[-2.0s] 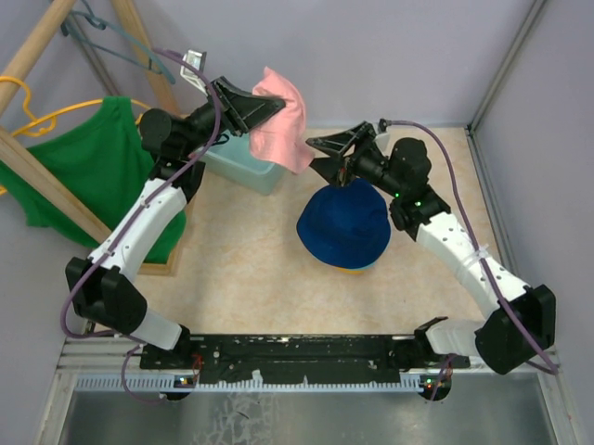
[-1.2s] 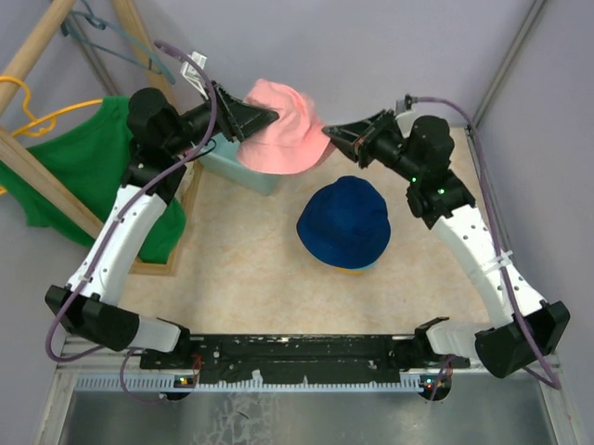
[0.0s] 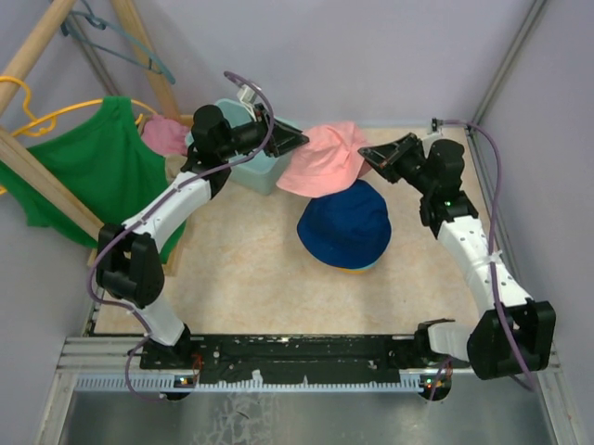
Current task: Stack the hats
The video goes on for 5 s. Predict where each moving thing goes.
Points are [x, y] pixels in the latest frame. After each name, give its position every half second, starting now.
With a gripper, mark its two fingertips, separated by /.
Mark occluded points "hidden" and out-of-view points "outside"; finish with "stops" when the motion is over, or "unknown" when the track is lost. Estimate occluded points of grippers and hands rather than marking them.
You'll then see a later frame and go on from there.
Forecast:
pink bucket hat: [326, 160] [334, 168] [335, 168] [334, 170] [337, 181] [348, 199] [348, 209] [348, 208] [348, 208] [348, 210] [349, 214]
robot's left gripper: [304, 134]/[308, 138] [308, 143]/[311, 146] [312, 143]/[315, 146] [308, 141]/[312, 144] [304, 142]/[308, 144] [297, 149]/[300, 152] [280, 210]/[285, 205] [292, 213]/[298, 203] [304, 212]/[309, 201] [310, 205]/[312, 199] [306, 214]/[307, 212]
robot's right gripper: [360, 150]/[360, 150] [367, 170]/[367, 170] [353, 174]/[353, 174] [358, 167]/[358, 167] [361, 185]/[361, 186] [376, 219]/[377, 219] [376, 232]/[377, 232] [376, 231]/[376, 231] [376, 231]/[376, 231] [375, 231]/[375, 231] [376, 238]/[376, 238]

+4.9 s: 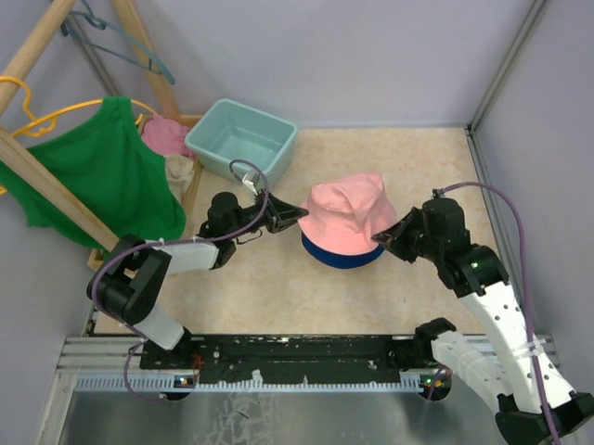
robot's left gripper: [307, 213]/[307, 212] [311, 215]/[311, 213] [307, 210]/[307, 209] [304, 206]/[304, 204] [303, 205]/[303, 204] [304, 200]/[304, 199] [305, 201]/[305, 200] [306, 201]/[306, 200] [307, 213]/[307, 213] [312, 208]/[312, 208] [311, 198]/[311, 196]
robot's right gripper: [375, 237]/[376, 237] [378, 248]/[389, 257] [403, 214]/[426, 228] [383, 215]/[390, 229] [388, 209]/[388, 222] [393, 205]/[393, 215] [389, 208]/[389, 209] [395, 220]/[395, 220] [393, 229]/[394, 229] [381, 238]/[381, 238] [378, 247]/[378, 248]

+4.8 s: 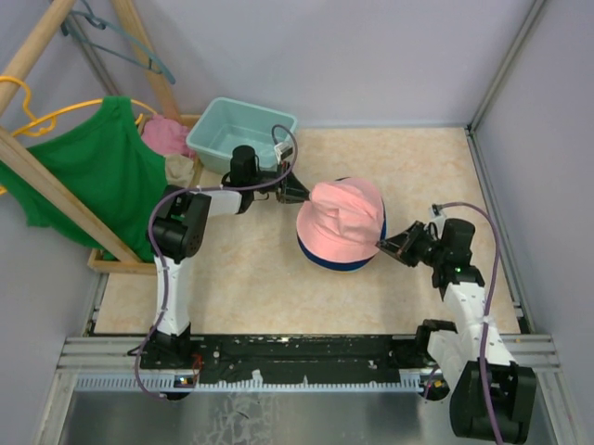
robot's left gripper: [313, 198]/[313, 198] [306, 194]/[307, 190] [295, 174]/[296, 167] [281, 220]/[285, 210] [293, 232]/[298, 219] [302, 234]/[306, 221] [310, 228]/[310, 226] [311, 212]/[312, 211] [315, 214]/[316, 212] [316, 214]/[317, 213] [310, 228]/[310, 228]
robot's right gripper: [378, 244]/[378, 245] [378, 253]/[381, 256] [384, 244]/[391, 251] [400, 219]/[409, 231] [400, 210]/[409, 223] [400, 209]/[408, 222] [399, 208]/[407, 221] [394, 199]/[402, 211] [386, 204]/[390, 216] [387, 209]/[387, 210] [386, 216]/[386, 217]

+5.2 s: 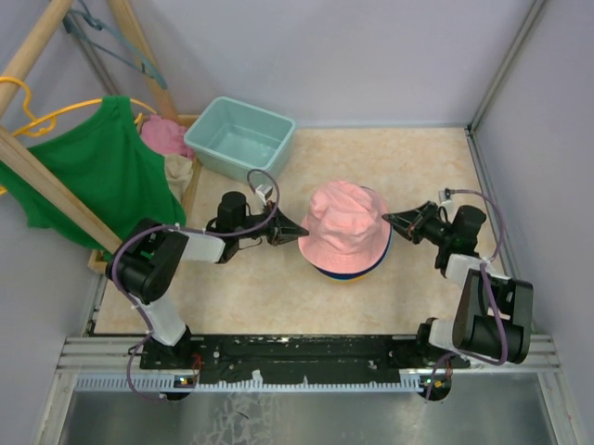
robot's left gripper: [308, 234]/[308, 234] [311, 236]/[311, 236] [317, 252]/[318, 250] [300, 253]/[305, 249] [285, 221]/[291, 214] [288, 206]/[293, 199] [296, 203]/[300, 196] stops
robot's right gripper: [386, 217]/[386, 218] [384, 219]/[384, 219] [376, 202]/[377, 202] [389, 190]/[395, 201] [398, 214]/[402, 228] [407, 209]/[410, 224] [397, 245]/[396, 261] [391, 248]/[389, 264] [373, 248]/[374, 257] [373, 251]/[374, 251] [376, 247]/[382, 260]

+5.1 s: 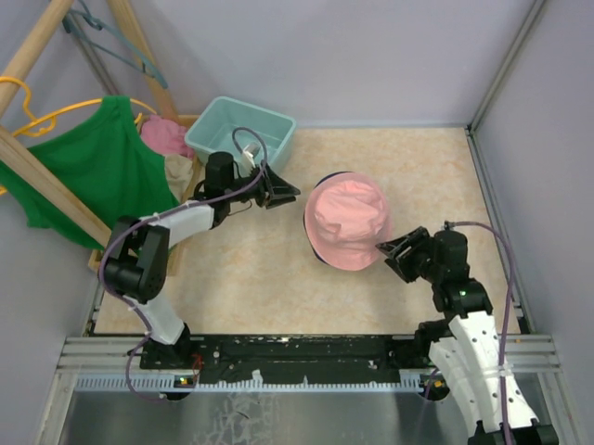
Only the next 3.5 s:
pink bucket hat: [349, 222] [349, 222] [349, 222] [333, 184] [329, 162] stops
dark blue bucket hat: [346, 220] [346, 220] [346, 220] [331, 184] [327, 164] stops
yellow hat: hidden hidden hidden [330, 187] [328, 169] stops
robot's left gripper: [296, 198]/[300, 192] [275, 176]/[282, 175] [262, 182]/[272, 181] [237, 217]/[250, 215] [224, 222]/[240, 218] [209, 212]/[237, 203] [185, 233]/[213, 231] [189, 220]/[217, 223]
robot's right gripper: [379, 246]/[386, 259] [367, 299]/[367, 299] [347, 271]/[347, 272] [331, 233]/[331, 234] [341, 210]/[341, 210] [363, 201]/[386, 217] [382, 211]/[409, 225] [394, 220]/[426, 226]

